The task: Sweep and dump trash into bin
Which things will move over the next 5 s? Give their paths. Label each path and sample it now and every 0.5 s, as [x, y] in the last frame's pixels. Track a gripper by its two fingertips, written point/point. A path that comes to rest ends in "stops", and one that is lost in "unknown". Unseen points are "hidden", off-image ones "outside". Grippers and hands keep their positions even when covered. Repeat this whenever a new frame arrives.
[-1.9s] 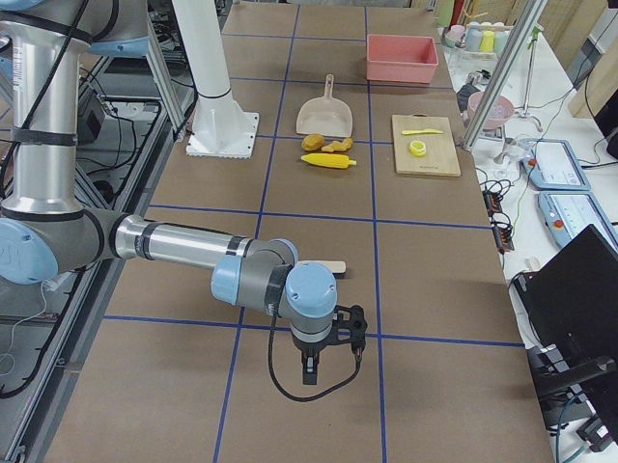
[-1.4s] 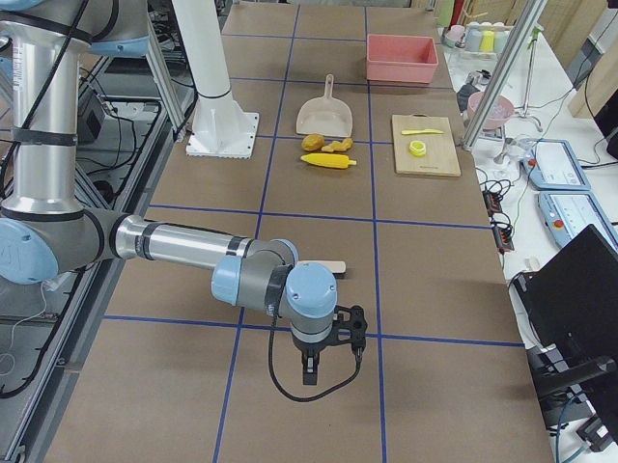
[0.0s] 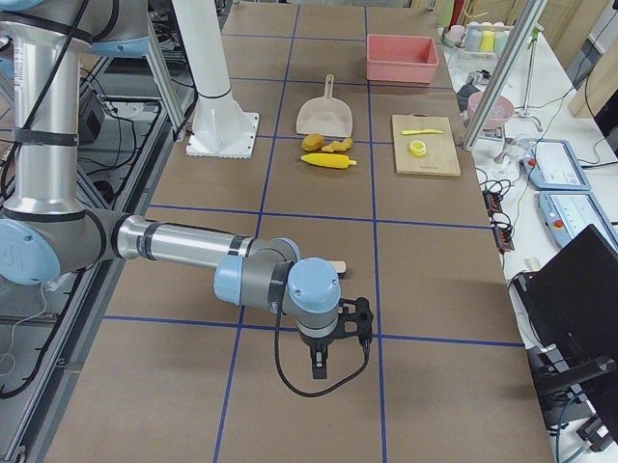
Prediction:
robot's left gripper: outside [374, 11]/[363, 17] [370, 23]/[354, 28] [364, 35]/[346, 39] [361, 46]/[341, 50] [344, 66]/[322, 66] [335, 84]/[315, 83] [338, 80]/[318, 80] [341, 84]/[323, 83] [344, 88]/[325, 88] [344, 92]/[325, 91]
robot's right gripper: [319, 329]/[320, 368] [316, 326]/[317, 365] [316, 329]/[318, 367] [324, 333]/[327, 371] [330, 332]/[335, 369] [327, 328]/[332, 364] [325, 326]/[330, 362] [332, 307]/[331, 341] [323, 274]/[320, 304] [307, 252]/[304, 279] [295, 247]/[291, 272]

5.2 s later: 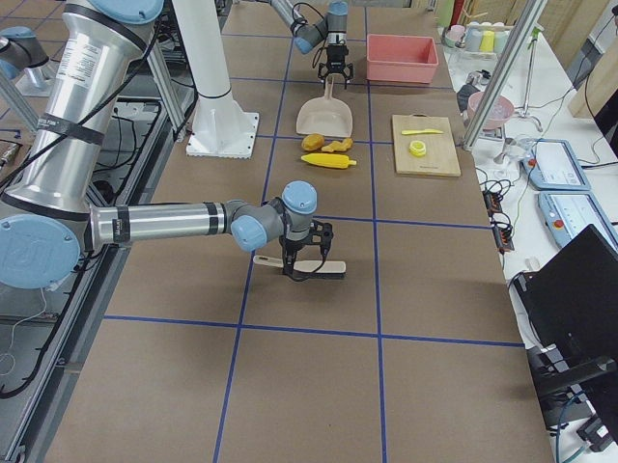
beige hand brush with black bristles: [305, 268] [305, 268] [305, 268] [305, 267] [305, 266] [305, 262] [313, 233] [321, 205] [321, 181] [321, 168] [321, 157]
robot's left gripper: [343, 94]/[323, 94] [339, 100]/[319, 99] [335, 102]/[316, 101] [334, 103]/[315, 102] [333, 101]/[314, 100] [334, 102]/[315, 101] stops
robot's right gripper: [290, 247]/[287, 272] [282, 252]/[280, 277] [277, 249]/[275, 274] [273, 252]/[270, 276] [269, 259]/[267, 274] [268, 256]/[267, 264] [275, 230]/[275, 237] [288, 202]/[288, 208] [289, 177]/[289, 183] [282, 158]/[282, 163] [286, 150]/[286, 155]

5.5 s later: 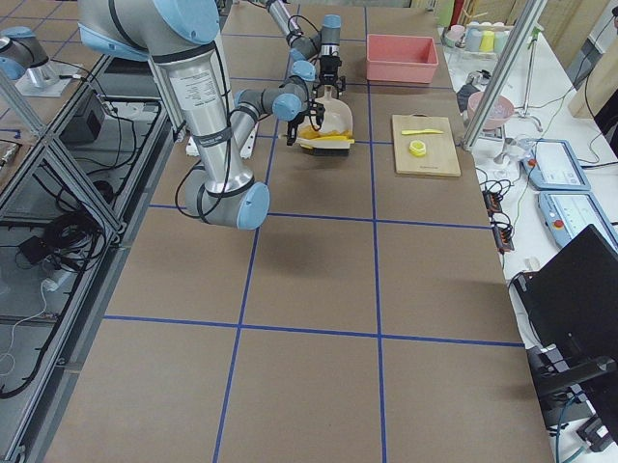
beige hand brush with black bristles: [321, 146] [321, 136] [321, 129] [323, 124] [323, 123] [323, 123] [323, 135] [325, 167] [326, 199] [327, 226] [326, 242]
yellow corn cob: [327, 143] [325, 135] [323, 129] [323, 124] [323, 123] [324, 121] stops
brown potato: [308, 133] [307, 125] [307, 119] [308, 114] stops
tan ginger root: [335, 134] [333, 126] [331, 120] [330, 116] [330, 115] stops
robot's right gripper: [289, 141]/[289, 146] [288, 131]/[288, 136] [291, 124]/[291, 129] [292, 120]/[292, 125] [292, 119]/[292, 123] [293, 117]/[293, 122] [292, 127]/[291, 132] [292, 149]/[292, 154] [295, 187]/[295, 193] [290, 226]/[289, 232] [287, 249]/[287, 256]

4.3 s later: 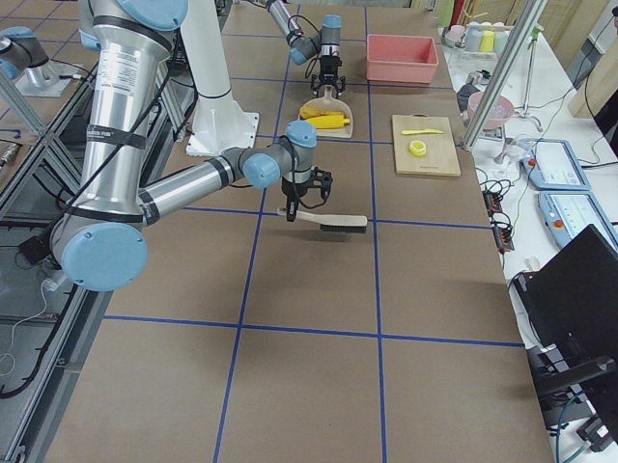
beige hand brush with black bristles: [327, 221] [326, 237] [325, 253] [323, 267] [322, 268] stops
beige dustpan: [325, 113] [327, 111] [329, 108] [334, 104] [366, 81] [380, 60] [386, 39] [388, 26] [383, 27] [378, 28] [374, 32]
yellow corn cob: [325, 122] [326, 119] [327, 116] [331, 111] [363, 87] [384, 65] [399, 45] [407, 34] [404, 42] [400, 51] [398, 56]
brown potato: [310, 113] [311, 111] [311, 109] [315, 105] [348, 84] hidden hidden hidden hidden hidden [376, 57]
tan ginger root: [330, 114] [330, 111] [330, 108] [333, 104] [362, 80] hidden hidden hidden hidden hidden [382, 57]
robot's left gripper: [335, 106]/[316, 105] [329, 108]/[321, 107] [328, 107]/[322, 107] [335, 97]/[328, 97] [362, 75]/[355, 77] [371, 52]/[366, 54] [374, 37]/[373, 37] [364, 32]/[367, 30] [360, 31]/[364, 28] [357, 27]/[360, 24] [358, 26]/[356, 24]
robot's right gripper: [291, 215]/[291, 221] [288, 243]/[288, 250] [287, 257]/[287, 265] [286, 261]/[285, 268] [285, 261]/[285, 269] [285, 261]/[285, 269] [286, 257]/[285, 272] [291, 249]/[287, 275] [294, 260]/[287, 288] [288, 279]/[281, 310] [278, 294]/[274, 328]

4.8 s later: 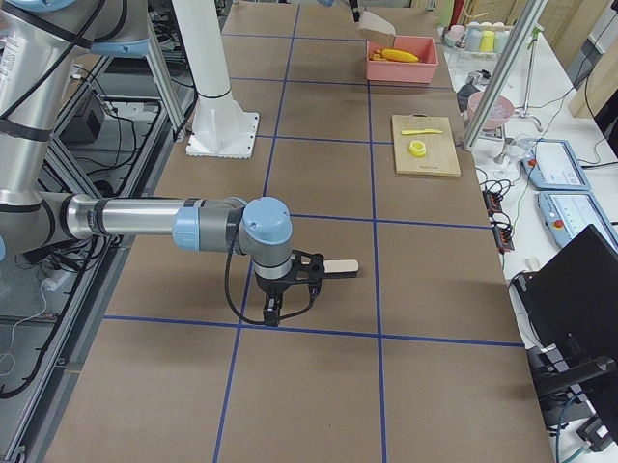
beige dustpan: [375, 28] [374, 37] [370, 49] [354, 70] [338, 90] [329, 100] [323, 105] stops
robot's left gripper: [356, 27]/[356, 25] [358, 29]/[354, 28] [359, 49]/[353, 50] [351, 70]/[344, 72] [340, 84]/[333, 85] [331, 91]/[324, 91] [327, 94]/[320, 93] [325, 97]/[319, 96] stops
robot's right gripper: [281, 288]/[276, 321] [278, 296]/[275, 331] [275, 304]/[269, 339] [280, 311]/[274, 348] [277, 312]/[271, 348] [278, 313]/[271, 348] [280, 313]/[274, 349] [288, 315]/[283, 351] stops

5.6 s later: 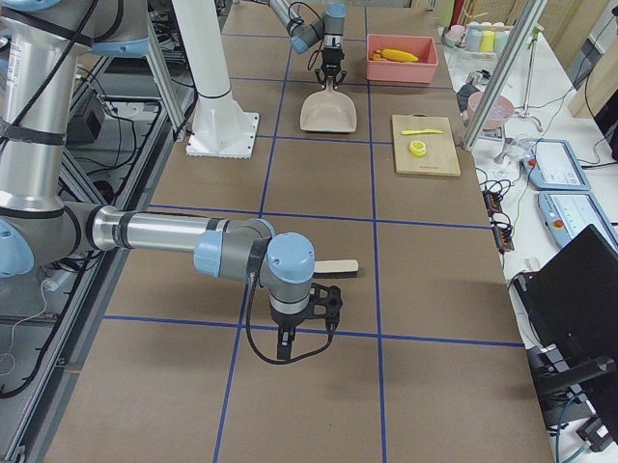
robot's left gripper: [331, 99]/[324, 99] [332, 99]/[323, 99] [337, 94]/[318, 93] [345, 75]/[325, 76] [374, 52]/[355, 61] [372, 43]/[357, 53] [356, 20]/[346, 28] [338, 1]/[335, 8] outside outside outside

